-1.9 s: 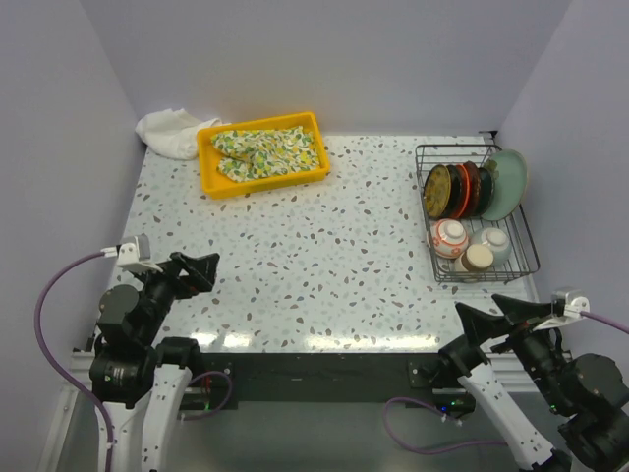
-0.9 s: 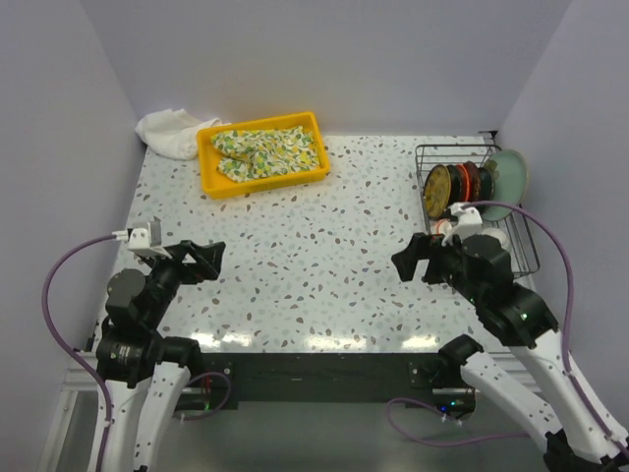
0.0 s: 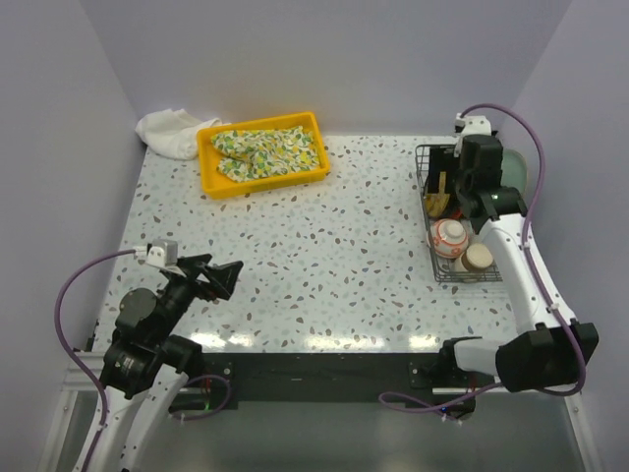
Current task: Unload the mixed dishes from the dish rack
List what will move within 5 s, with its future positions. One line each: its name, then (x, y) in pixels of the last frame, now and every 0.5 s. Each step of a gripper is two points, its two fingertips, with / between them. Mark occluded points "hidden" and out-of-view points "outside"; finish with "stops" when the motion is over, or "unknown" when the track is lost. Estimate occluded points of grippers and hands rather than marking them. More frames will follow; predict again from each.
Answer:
light green flower plate: (502, 185) (502, 185) (502, 185) (502, 185) (501, 185) (503, 177) hidden (497, 152) (465, 166) (405, 192) (349, 215)
robot's left gripper: (211, 254)/(240, 260) (210, 253)/(240, 255) (213, 241)/(246, 241) (215, 240)/(247, 241) (216, 240)/(248, 241) (215, 240)/(248, 241) (215, 238)/(247, 239) (217, 239)/(249, 241) (221, 242)/(253, 243) (239, 237)/(268, 237) (250, 229)/(277, 228)
robot's right gripper: (438, 178)/(478, 177) (492, 174)/(530, 181) (504, 176)/(538, 185) (503, 184)/(523, 188) (516, 186)/(519, 186) (522, 179)/(524, 179) (538, 173)/(541, 173) (544, 161)/(547, 161) (476, 161)/(478, 162) (410, 196)/(411, 196) (374, 218)/(375, 218)

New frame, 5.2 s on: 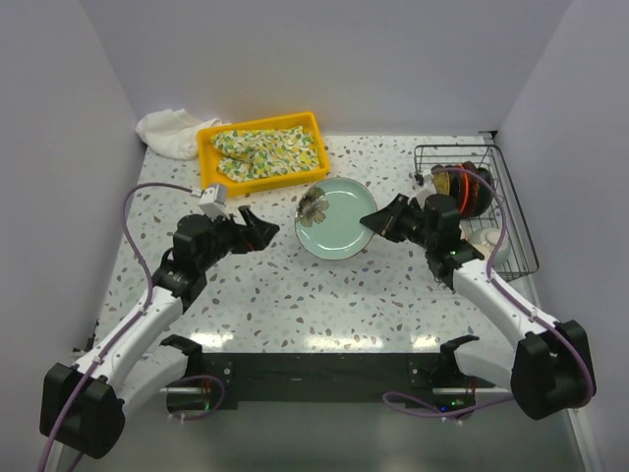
light green flower plate: (336, 218) (314, 224) (310, 230) (305, 235) (293, 230) stops
robot's left gripper: (253, 228)/(277, 226) (268, 236)/(282, 232) (280, 235)/(280, 235) (277, 244)/(278, 244) (263, 233)/(264, 232) (265, 231)/(266, 231) (255, 236)/(271, 224) (233, 224)/(260, 216) (215, 223)/(247, 224) (215, 242)/(247, 246) (210, 239)/(243, 243)
robot's right gripper: (362, 219)/(363, 219) (341, 225)/(341, 226) (337, 229)/(338, 229) (340, 225)/(362, 229) (361, 230)/(391, 228) (371, 236)/(402, 232) (370, 240)/(402, 235) (379, 219)/(415, 212) (426, 190)/(464, 191) (473, 185)/(509, 194) (493, 183)/(513, 191)

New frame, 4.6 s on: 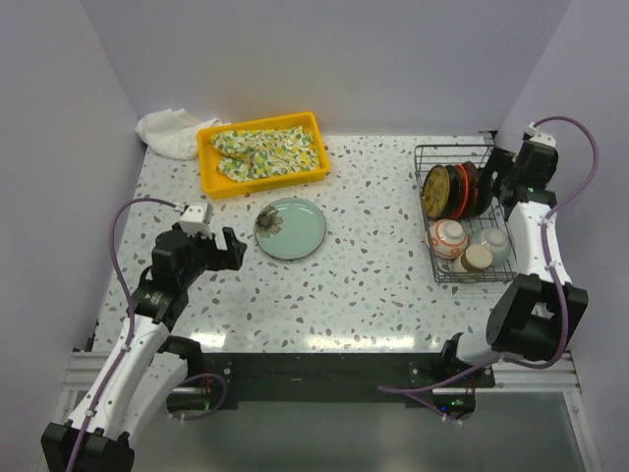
dark teal plate: (480, 192) (480, 192) (480, 192) (480, 192) (484, 188) (495, 181) (493, 170) (444, 177) (373, 210) (345, 228) (338, 233)
robot's left gripper: (212, 240)/(244, 244) (209, 239)/(242, 243) (209, 239)/(242, 243) (209, 239)/(242, 243) (208, 238)/(241, 242) (210, 237)/(243, 242) (214, 238)/(247, 243) (225, 238)/(256, 242) (250, 224)/(278, 225) (284, 226)/(308, 227) (300, 232)/(317, 231)
robot's right gripper: (486, 181)/(519, 192) (488, 186)/(507, 193) (486, 187)/(498, 190) (489, 191)/(492, 191) (494, 185)/(498, 185) (508, 177)/(512, 178) (522, 168)/(527, 169) (456, 182)/(460, 183) (385, 215)/(388, 216) (359, 231)/(361, 231) (355, 233)/(357, 234)

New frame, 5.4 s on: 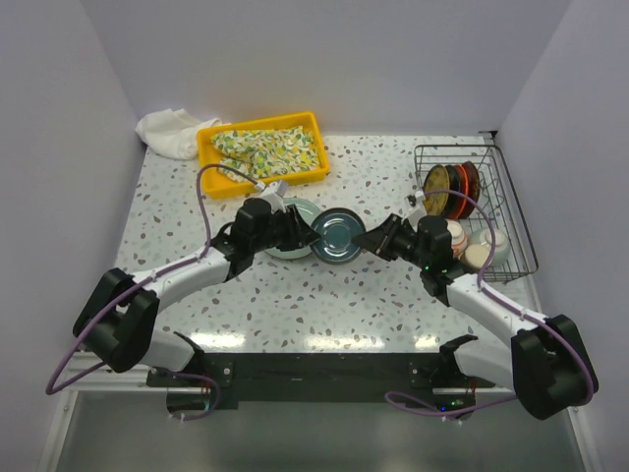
dark teal plate: (337, 235) (337, 235) (322, 230) (298, 219) (293, 222) stops
robot's left gripper: (311, 236)/(319, 235) (314, 237)/(316, 236) (297, 230)/(300, 230) (275, 223)/(277, 222) (272, 226)/(274, 224) (266, 229)/(274, 225) (257, 229)/(275, 222) (230, 209)/(259, 208) (205, 231)/(239, 235) (203, 237)/(238, 241) (204, 238)/(238, 242)
robot's right gripper: (354, 238)/(356, 239) (353, 238)/(356, 239) (347, 235)/(364, 243) (359, 232)/(382, 236) (368, 234)/(395, 237) (371, 234)/(399, 237) (386, 222)/(419, 224) (437, 196)/(476, 202) (467, 181)/(503, 192) (481, 181)/(499, 187) (480, 177)/(491, 180)

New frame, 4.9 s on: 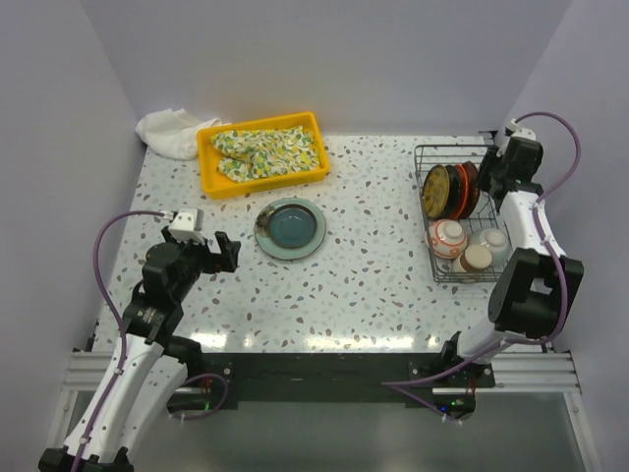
dark red floral plate: (468, 190) (468, 190) (468, 190) (468, 190) (467, 189) (469, 185) (478, 175) (467, 163) (391, 196) (344, 221) (327, 231)
robot's left gripper: (204, 238)/(238, 242) (204, 238)/(238, 242) (204, 238)/(238, 242) (204, 238)/(238, 242) (204, 237)/(238, 241) (204, 236)/(238, 240) (207, 237)/(241, 242) (215, 239)/(248, 245) (238, 228)/(267, 232) (273, 221)/(298, 224) (291, 227)/(306, 226)
robot's right gripper: (480, 178)/(492, 182) (476, 179)/(483, 181) (475, 180)/(481, 180) (477, 182)/(480, 182) (477, 183)/(480, 182) (485, 174)/(488, 174) (513, 160)/(516, 160) (488, 155)/(491, 155) (408, 196)/(409, 197) (357, 219)/(358, 219) (345, 225)/(346, 225)

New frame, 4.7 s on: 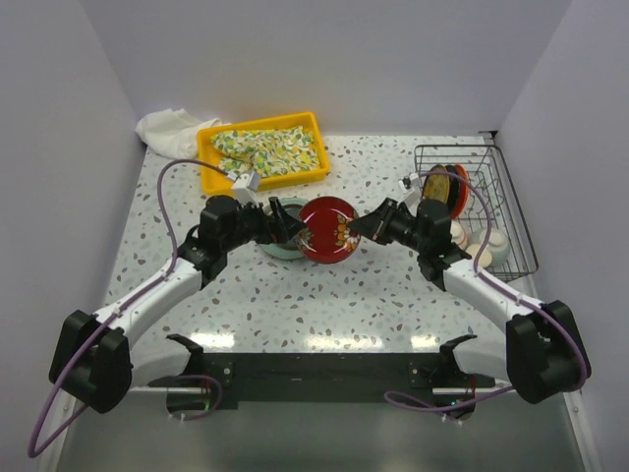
dark red floral plate: (327, 229) (326, 232) (324, 235) (310, 231) (291, 221) stops
robot's left gripper: (281, 222)/(304, 224) (294, 230)/(304, 229) (302, 230)/(302, 230) (283, 224)/(283, 223) (268, 221)/(269, 220) (271, 219)/(271, 219) (263, 228)/(274, 222) (254, 226)/(274, 219) (232, 216)/(262, 216) (203, 230)/(237, 232) (194, 240)/(229, 239)
robot's right gripper: (349, 223)/(350, 223) (344, 228)/(345, 228) (346, 230)/(348, 231) (349, 231)/(370, 234) (357, 236)/(383, 239) (360, 241)/(387, 242) (361, 240)/(388, 241) (372, 230)/(404, 229) (422, 202)/(459, 207) (461, 189)/(491, 197) (464, 185)/(480, 189)

